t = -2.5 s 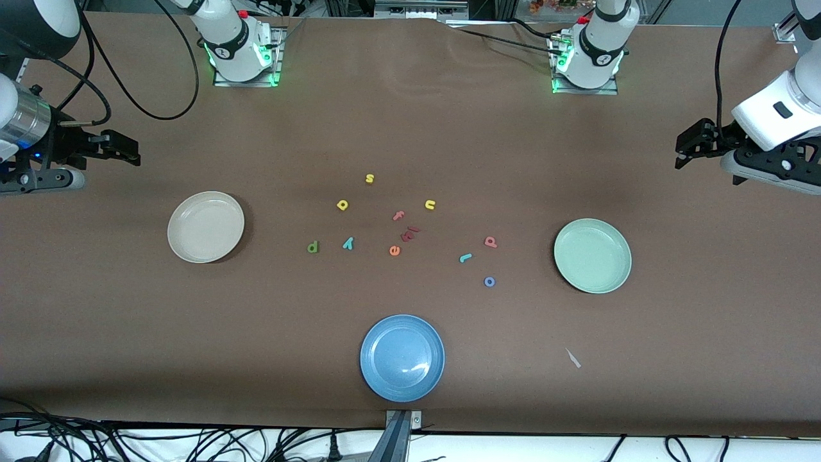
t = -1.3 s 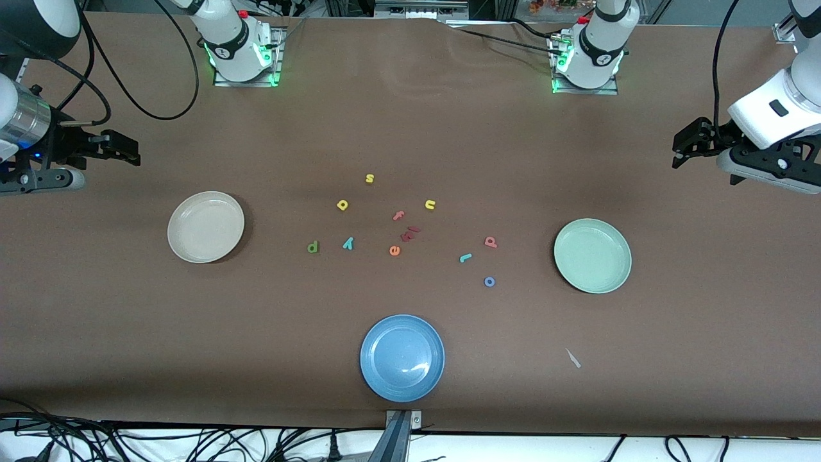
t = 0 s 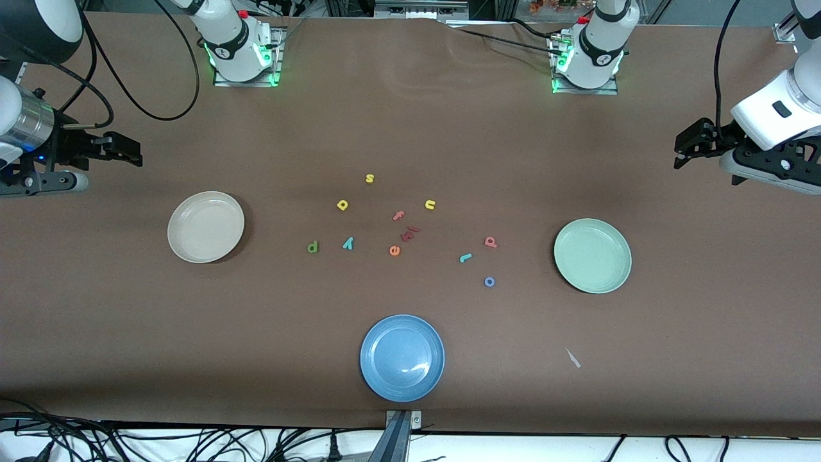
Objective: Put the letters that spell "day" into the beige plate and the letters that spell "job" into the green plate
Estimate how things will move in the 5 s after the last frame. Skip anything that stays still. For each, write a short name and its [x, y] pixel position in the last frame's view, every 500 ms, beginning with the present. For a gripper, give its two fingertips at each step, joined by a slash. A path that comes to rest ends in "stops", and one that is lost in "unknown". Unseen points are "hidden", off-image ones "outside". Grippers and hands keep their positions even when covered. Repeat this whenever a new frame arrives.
robot's left gripper: [677, 164]/[730, 179] [674, 164]/[727, 179] [673, 165]/[726, 180] [635, 177]/[680, 194] [553, 213]/[590, 231] [506, 256]/[541, 267] [484, 252]/[512, 262] [479, 242]/[505, 252] [480, 238]/[503, 247] [487, 242]/[498, 247] [514, 249]/[526, 254]
robot's right gripper: [90, 166]/[139, 162] [98, 164]/[145, 161] [131, 163]/[176, 165] [187, 171]/[229, 178] [228, 194]/[266, 203] [268, 224]/[302, 232] [285, 236]/[318, 243] [292, 238]/[323, 245] [296, 239]/[324, 245] [296, 244]/[321, 249] [301, 247]/[318, 251]

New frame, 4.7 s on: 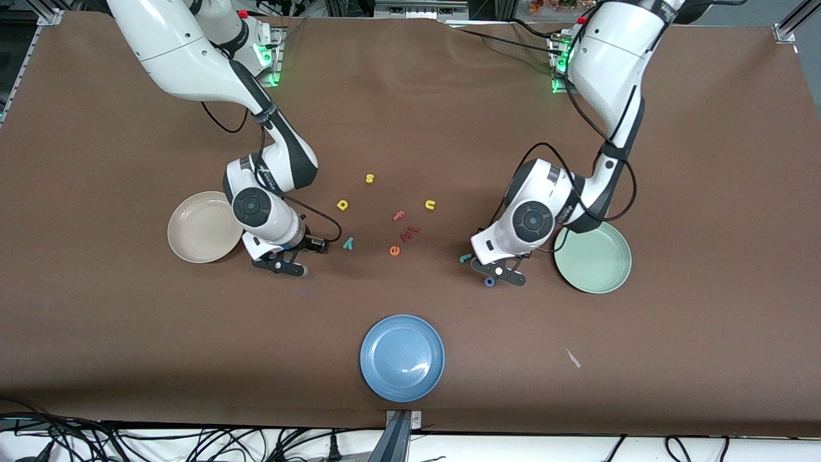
robot's left gripper: [491, 246]/[502, 250] [529, 253]/[540, 258] [594, 265]/[605, 270] [581, 261]/[605, 273] [522, 261]/[557, 268] [483, 271]/[518, 275] [476, 276]/[509, 279] [480, 282]/[498, 284] [491, 287]/[501, 288] [520, 278]/[529, 280] [571, 277]/[580, 280]
robot's right gripper: [298, 245]/[320, 250] [304, 247]/[317, 250] [305, 248]/[315, 250] [300, 251]/[310, 253] [256, 242]/[266, 243] [211, 228]/[221, 227] [208, 226]/[234, 224] [265, 215]/[297, 221] [307, 204]/[336, 214] [322, 201]/[350, 211] [328, 202]/[351, 210]

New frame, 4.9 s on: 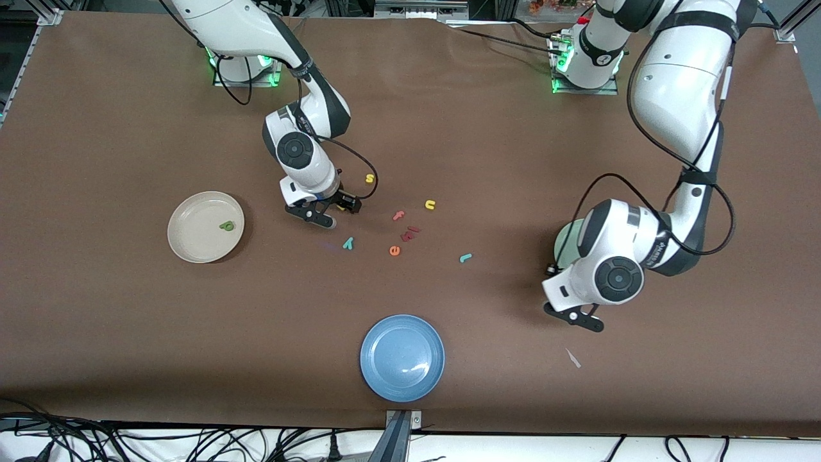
robot's left gripper: [561, 277]/[571, 280] [576, 271]/[585, 274] [576, 262]/[586, 265] [566, 255]/[596, 266] [508, 240]/[542, 255] [465, 230]/[495, 249] [459, 238]/[480, 254] [459, 244]/[479, 261] [462, 251]/[470, 258] [472, 257]/[474, 259] [522, 248]/[524, 250]
robot's right gripper: [327, 201]/[351, 210] [332, 204]/[348, 210] [335, 205]/[347, 210] [338, 207]/[347, 210] [313, 215]/[323, 218] [256, 223]/[267, 224] [208, 220]/[219, 219] [200, 219]/[221, 216] [239, 221]/[274, 221] [296, 226]/[329, 233] [330, 238]/[362, 247]

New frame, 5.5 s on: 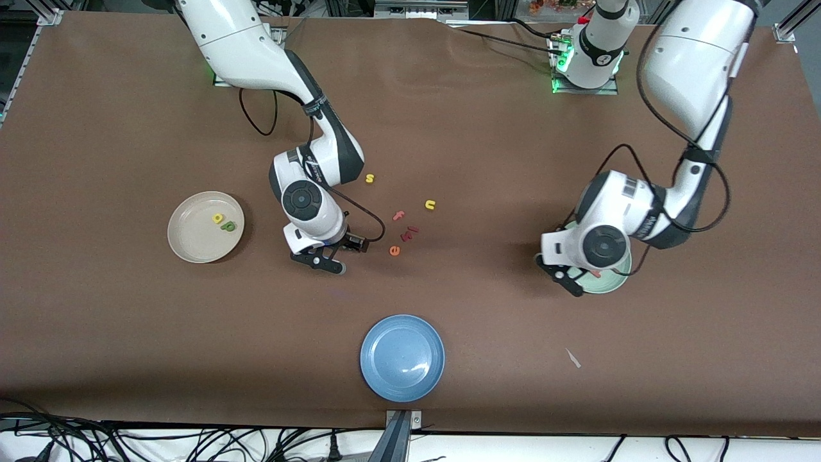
robot's left gripper: [574, 246]/[576, 247] [582, 242]/[594, 252] [581, 240]/[615, 261] [598, 229]/[639, 246] [640, 192]/[688, 209] [686, 147]/[738, 155] [667, 136]/[719, 143] [662, 136]/[715, 144] stops
robot's right gripper: [331, 240]/[358, 249] [334, 239]/[356, 246] [342, 242]/[351, 245] [343, 243]/[350, 245] [291, 240]/[299, 241] [219, 229]/[226, 229] [198, 230]/[215, 228] [203, 214]/[241, 214] [209, 196]/[250, 197] [164, 169]/[210, 168] [107, 160]/[157, 156]

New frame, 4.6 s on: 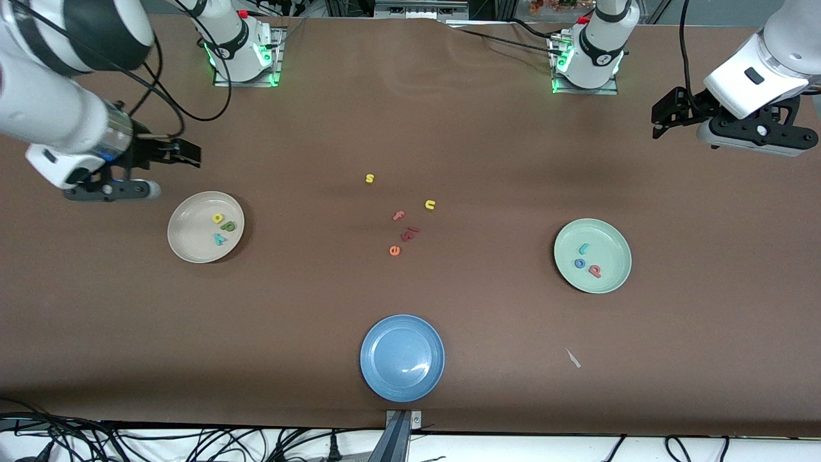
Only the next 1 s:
robot's right gripper: [148, 165]/[194, 163] [100, 162]/[150, 158] [64, 157]/[116, 156]

